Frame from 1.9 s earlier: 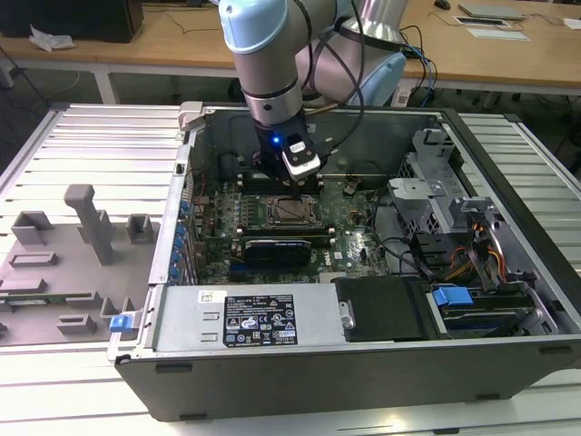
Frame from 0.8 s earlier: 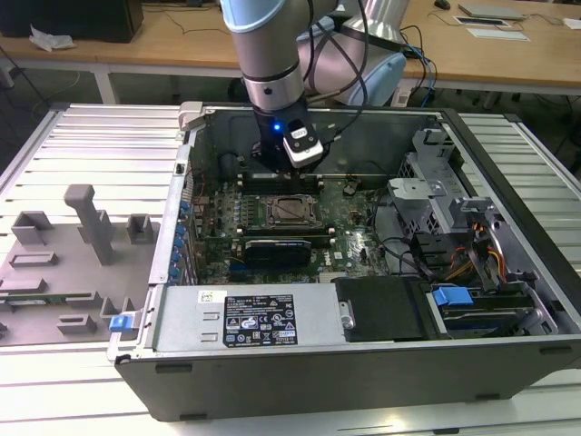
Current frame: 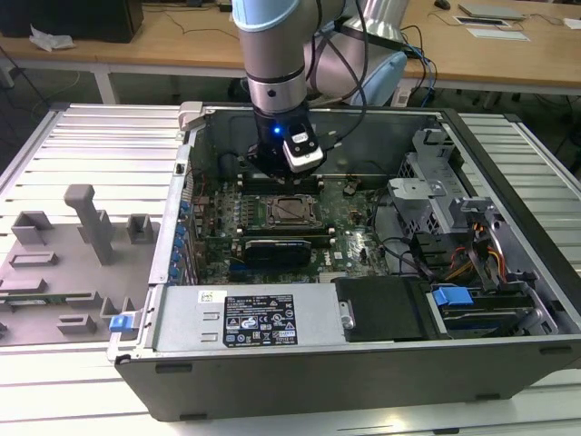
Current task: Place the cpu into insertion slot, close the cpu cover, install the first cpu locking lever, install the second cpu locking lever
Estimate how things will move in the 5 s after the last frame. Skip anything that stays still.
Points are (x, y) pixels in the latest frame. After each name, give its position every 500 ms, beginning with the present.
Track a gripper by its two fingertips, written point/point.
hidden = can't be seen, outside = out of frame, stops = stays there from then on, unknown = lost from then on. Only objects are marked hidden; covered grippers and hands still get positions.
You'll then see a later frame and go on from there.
gripper: (293, 194)/(292, 194) (293, 200)/(293, 200) (294, 204)/(294, 204) (294, 207)/(293, 207) (293, 206)/(293, 206) (293, 206)/(293, 206) (293, 202)/(293, 202) stops

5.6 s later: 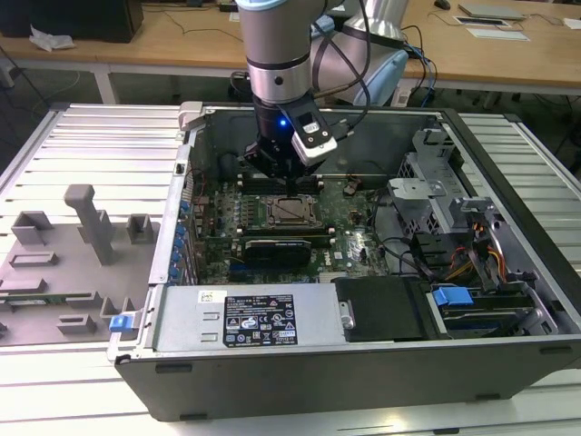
gripper: (293, 194)/(293, 194) (292, 195)/(291, 195) (292, 197)/(292, 197) (293, 202)/(292, 202) (294, 208)/(293, 208) (293, 213)/(292, 213) (289, 217)/(289, 217) (288, 219)/(288, 219) (285, 219)/(284, 219) (279, 221)/(279, 221) (276, 221)/(276, 221)

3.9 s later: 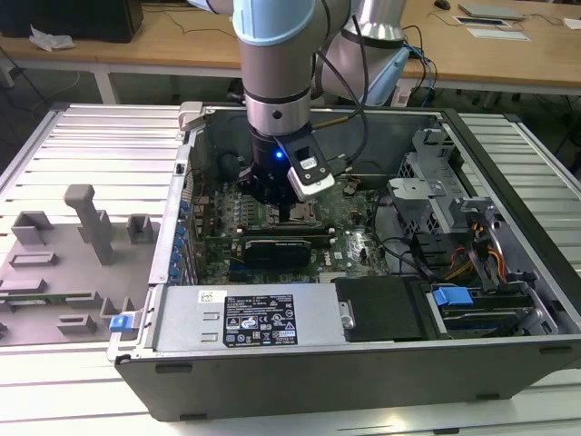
gripper: (286, 219)/(285, 219) (280, 220)/(279, 220) (277, 222)/(277, 222) (274, 223)/(274, 223) (272, 224)/(272, 224) stops

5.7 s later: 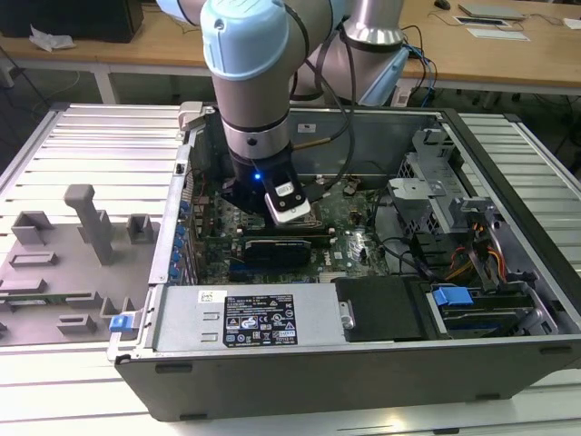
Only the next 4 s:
gripper: (273, 226)/(272, 226) (281, 226)/(280, 226) (285, 226)/(285, 226) (286, 223)/(285, 223) (288, 221)/(287, 221) (288, 217)/(288, 217) (289, 214)/(289, 214) (290, 210)/(290, 210) (294, 208)/(293, 208)

